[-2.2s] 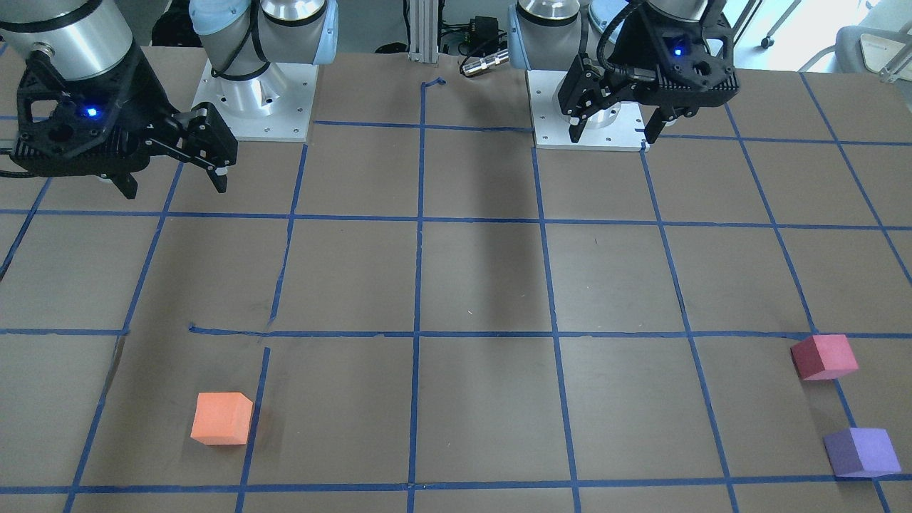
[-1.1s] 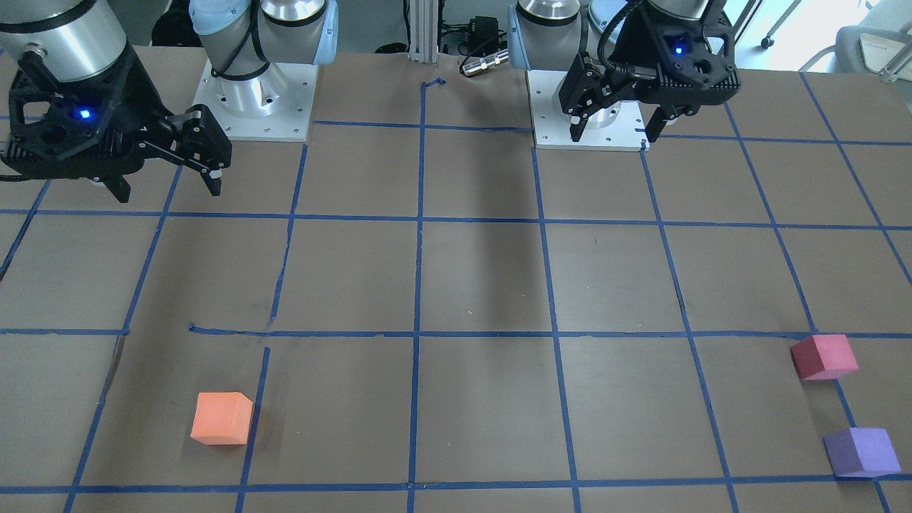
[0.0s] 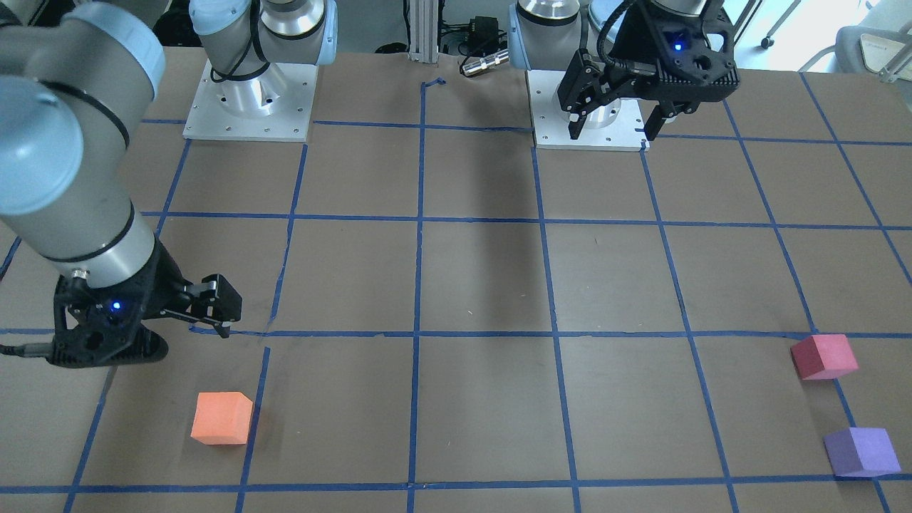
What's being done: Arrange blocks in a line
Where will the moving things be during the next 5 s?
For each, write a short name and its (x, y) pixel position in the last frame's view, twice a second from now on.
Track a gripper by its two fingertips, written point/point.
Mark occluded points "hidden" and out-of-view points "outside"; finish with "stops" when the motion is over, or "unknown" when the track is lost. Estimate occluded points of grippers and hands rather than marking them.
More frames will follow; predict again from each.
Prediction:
orange block: (222, 418) (222, 418) (222, 418) (222, 418) (222, 418) (228, 417) (245, 415) (317, 406) (376, 395) (418, 384) (429, 380)
robot's right gripper: (226, 332)/(148, 339) (240, 408)/(170, 416) (240, 431)/(174, 437) (247, 429)/(184, 435) (246, 423)/(198, 427) (241, 425)/(204, 428) (266, 416)/(226, 418) (324, 411)/(285, 411) (406, 400)/(370, 398) (442, 388)/(408, 389) (449, 383)/(417, 384)

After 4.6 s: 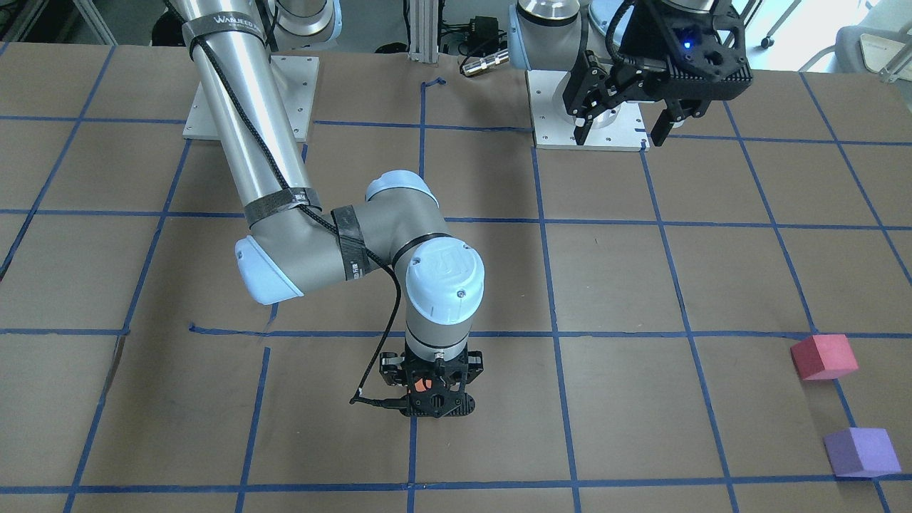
orange block: (429, 380) (429, 380) (429, 380) (429, 380) (429, 380) (429, 380) (430, 381) (431, 383) (485, 390) (560, 400) (639, 406)
robot's left gripper: (652, 141)/(582, 140) (653, 144)/(584, 143) (649, 155)/(580, 155) (624, 224)/(558, 225) (524, 313)/(462, 314) (475, 367)/(416, 369) (460, 382)/(404, 385) (457, 383)/(407, 387) (454, 383)/(424, 387) (569, 403)/(540, 414) (730, 403)/(702, 411)
robot's right gripper: (446, 386)/(412, 387) (449, 383)/(417, 384) (456, 381)/(400, 383) (369, 376)/(303, 374) (247, 341)/(169, 343) (205, 275)/(119, 282) (218, 237)/(132, 245) (224, 233)/(139, 241) stops

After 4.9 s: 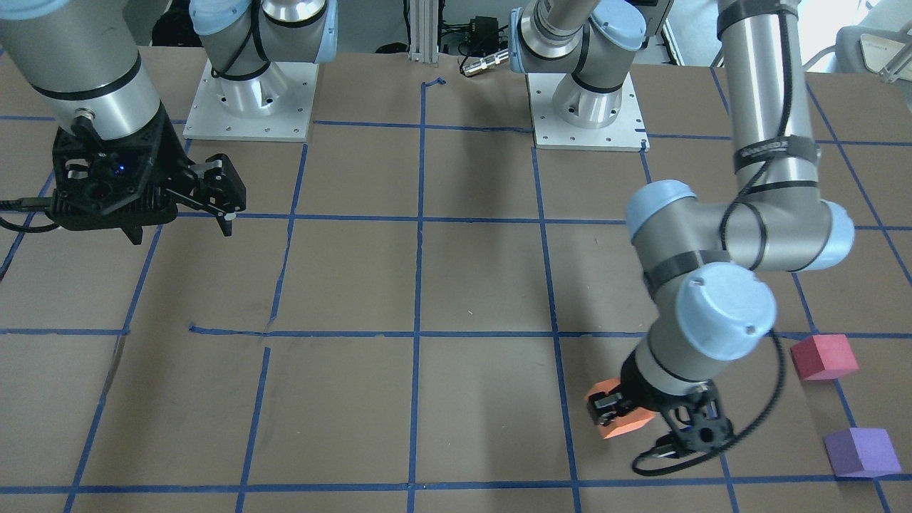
orange block: (623, 408) (716, 400) (809, 393) (857, 391) (855, 395) (853, 399) (848, 402) (841, 402) stops
robot's left gripper: (706, 404)/(677, 413) (810, 388)/(784, 396) (859, 392)/(833, 399) (874, 398)/(848, 405) (874, 399)/(847, 404) (871, 401)/(844, 404) (852, 406)/(825, 409) (850, 405)/(820, 409) (890, 379)/(837, 384) (841, 279)/(782, 283) (752, 202)/(683, 209)

